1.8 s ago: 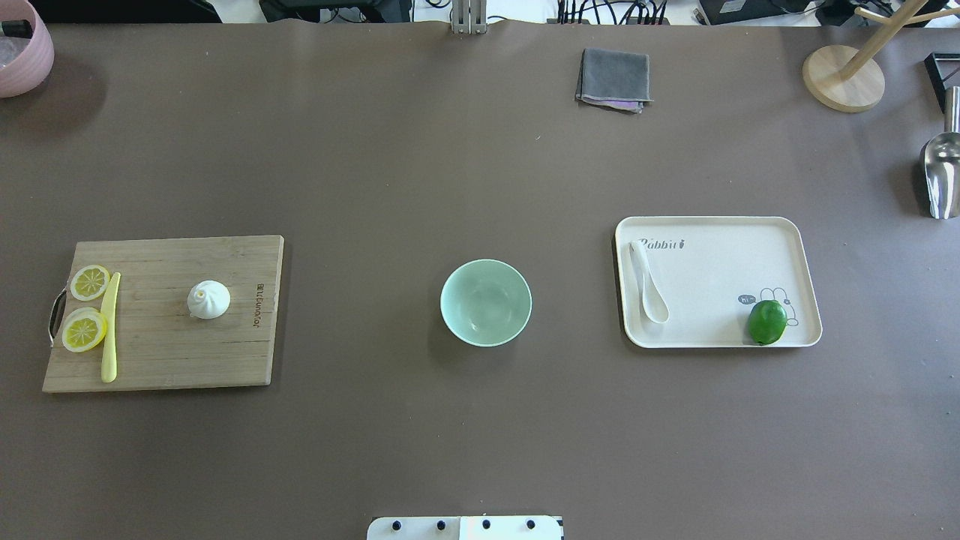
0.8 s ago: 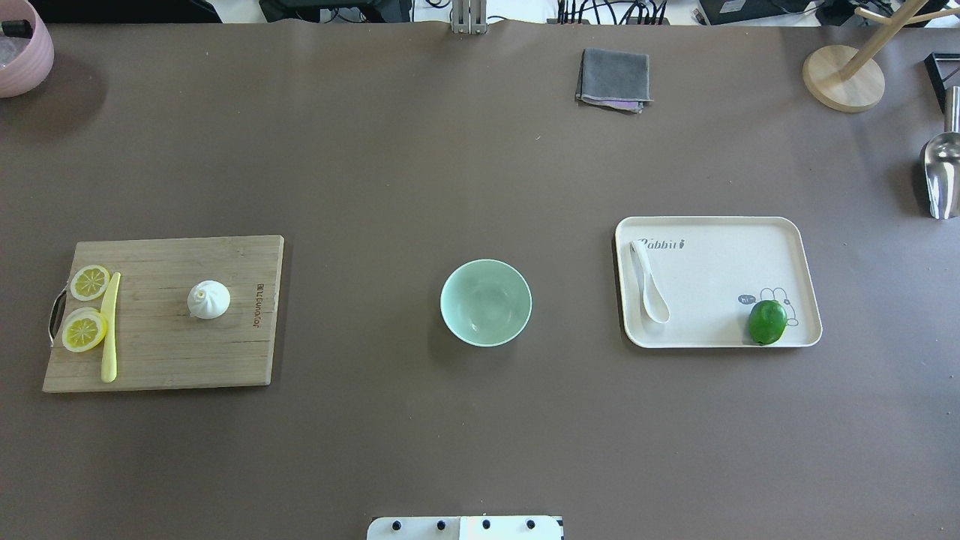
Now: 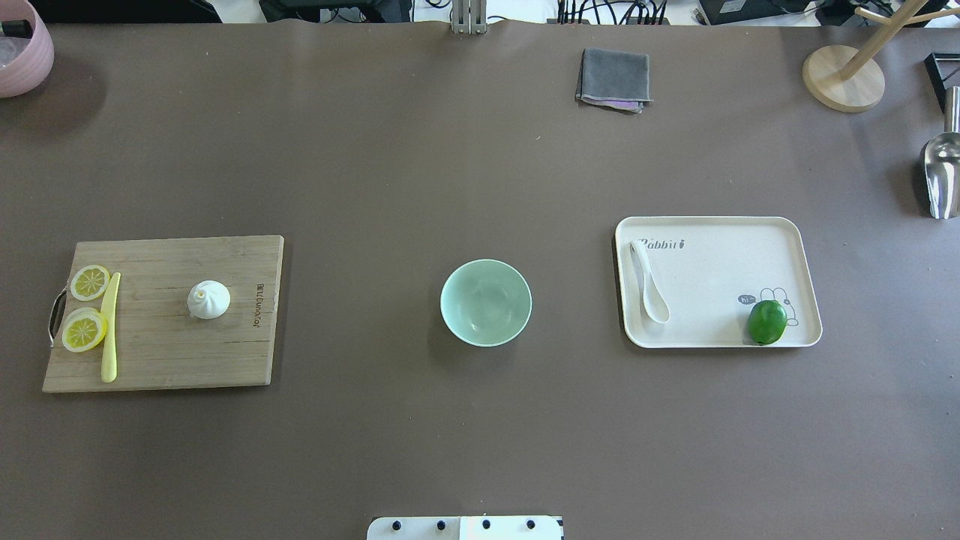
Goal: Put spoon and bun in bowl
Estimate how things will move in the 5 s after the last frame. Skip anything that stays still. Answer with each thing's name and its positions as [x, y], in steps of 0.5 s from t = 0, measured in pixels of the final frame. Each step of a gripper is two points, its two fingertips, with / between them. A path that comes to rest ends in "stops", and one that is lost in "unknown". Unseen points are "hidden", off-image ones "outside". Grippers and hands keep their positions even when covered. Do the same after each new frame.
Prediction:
robot's left gripper: outside outside outside outside outside outside/[48, 152] [25, 157]/[76, 166] [30, 158]/[81, 168] [34, 156]/[84, 166] [41, 156]/[90, 166] [112, 174]/[159, 179]
robot's right gripper: outside outside outside [957, 160]/outside [837, 156]/[891, 143] [722, 204]/[772, 192] [658, 250]/[708, 236] [628, 263]/[668, 254] [630, 269]/[662, 263] [644, 268]/[651, 266] [646, 250]/[650, 249]

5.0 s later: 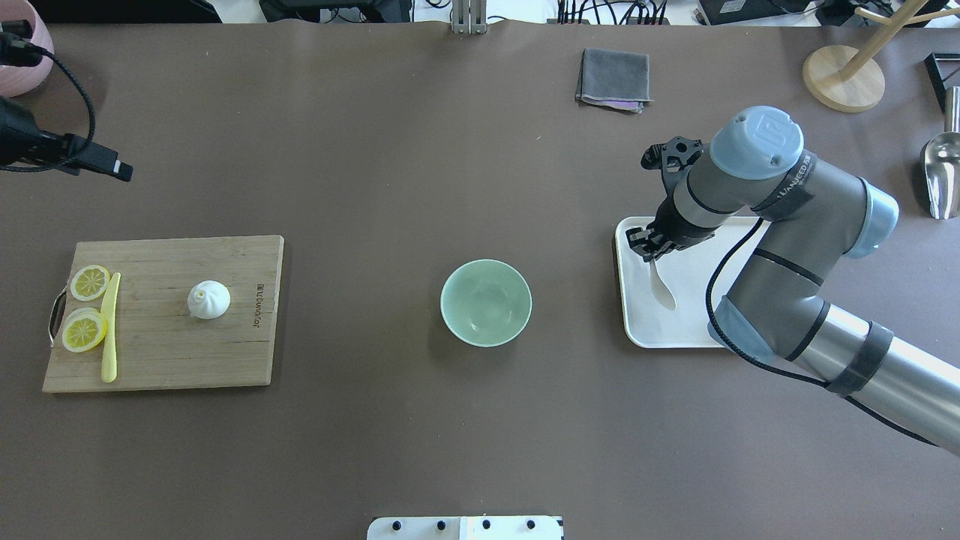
white ceramic spoon: [658, 276] [636, 259] [614, 244] [588, 254] [561, 265] [535, 276] [496, 286] [480, 290] stops
white steamed bun: [209, 299] [209, 299] [209, 298] [216, 282] [223, 267] [230, 252] [260, 225] [297, 219] [340, 226] [410, 264] [471, 279]
robot's left gripper: [112, 174]/[159, 179] [209, 232]/[258, 239] [200, 275]/[248, 286] [188, 288]/[235, 299] [213, 293]/[224, 296] [229, 249]/[237, 251] [266, 213]/[272, 213] [275, 208]/[281, 209] [317, 210]/[323, 210] [417, 261]/[424, 261] [476, 277]/[482, 277]
robot's right gripper: [646, 250]/[650, 249] [630, 230]/[634, 229] [605, 216]/[610, 216] [587, 209]/[592, 209] [562, 221]/[567, 221] [527, 245]/[531, 245] [481, 257]/[486, 257] [473, 259]/[486, 259] [481, 217]/[537, 220] [576, 198]/[629, 191] [651, 193]/[701, 182]

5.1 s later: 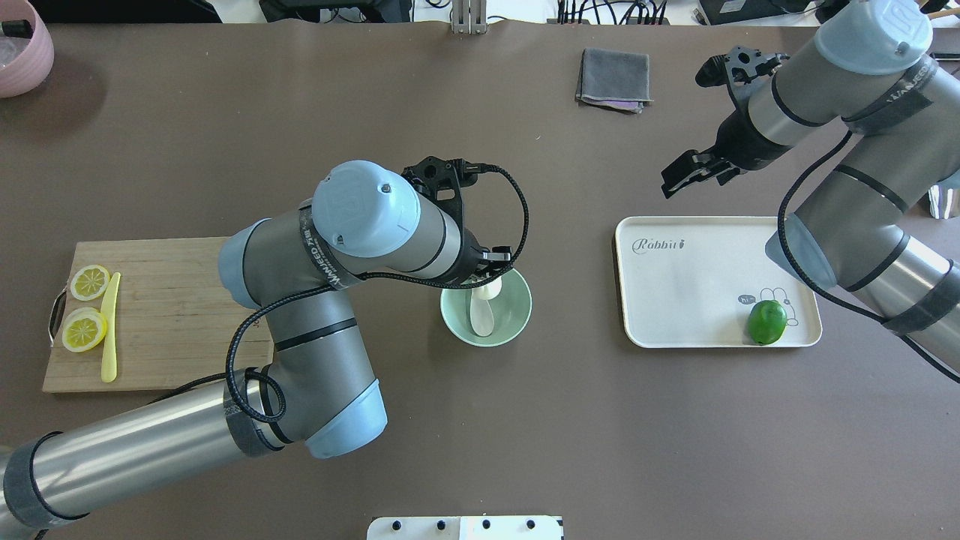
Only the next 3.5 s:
white steamed bun: [486, 280] [494, 287] [502, 294] stops
robot's left gripper: [482, 274]/[488, 274] [468, 270]/[509, 268] [444, 259]/[502, 257] [399, 249]/[457, 249] [195, 175]/[261, 191] outside/[43, 133] outside outside
robot's right gripper: [665, 193]/[714, 180] [692, 190]/[742, 178] [714, 176]/[766, 166] [727, 174]/[779, 164] [807, 171]/[862, 155] [944, 176]/outside outside outside

